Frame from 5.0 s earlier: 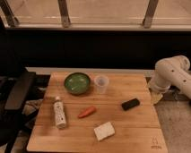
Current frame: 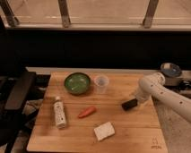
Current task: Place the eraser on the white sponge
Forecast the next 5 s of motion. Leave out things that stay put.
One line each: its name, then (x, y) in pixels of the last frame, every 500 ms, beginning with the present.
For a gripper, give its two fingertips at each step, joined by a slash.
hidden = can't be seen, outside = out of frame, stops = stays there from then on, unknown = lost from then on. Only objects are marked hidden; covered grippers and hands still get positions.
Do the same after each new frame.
black eraser: (130, 104) (129, 103) (128, 102) (127, 100) stops
robot's right gripper: (139, 109)/(130, 96) (137, 106)/(131, 98) (135, 104)/(131, 98) (135, 104)/(131, 99) (138, 106)/(125, 93) (138, 106)/(123, 92) (137, 108)/(122, 96) (136, 108)/(121, 96) (133, 107)/(122, 98) stops

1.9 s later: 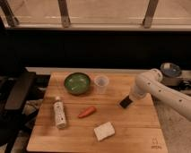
robot's right gripper: (137, 105)/(126, 94) (138, 106)/(123, 92) (137, 107)/(122, 96) (136, 108)/(121, 97) (134, 107)/(122, 98) (133, 106)/(122, 98) (133, 106)/(123, 97) (131, 104)/(125, 99) (130, 103)/(125, 99) (128, 101)/(126, 99) (128, 101)/(126, 99)

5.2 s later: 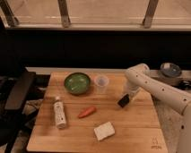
black eraser: (125, 99) (124, 102) (122, 105) (118, 109) (114, 113) (110, 117) (107, 120) (107, 121) (106, 122) (106, 123) (106, 125)
robot's right gripper: (127, 101)/(125, 99) (126, 102)/(124, 100) (124, 105)/(121, 103) (121, 109)/(118, 107) (118, 113)/(115, 111) (114, 115)/(111, 114) (109, 118)/(106, 116) (108, 119)/(105, 118) (110, 124)/(104, 122) (112, 129)/(103, 127) (111, 126)/(103, 124)

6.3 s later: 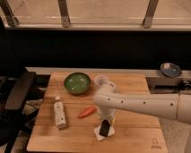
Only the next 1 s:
robot's right gripper: (110, 126)/(103, 124) (112, 126)/(101, 123) (117, 127)/(96, 122)

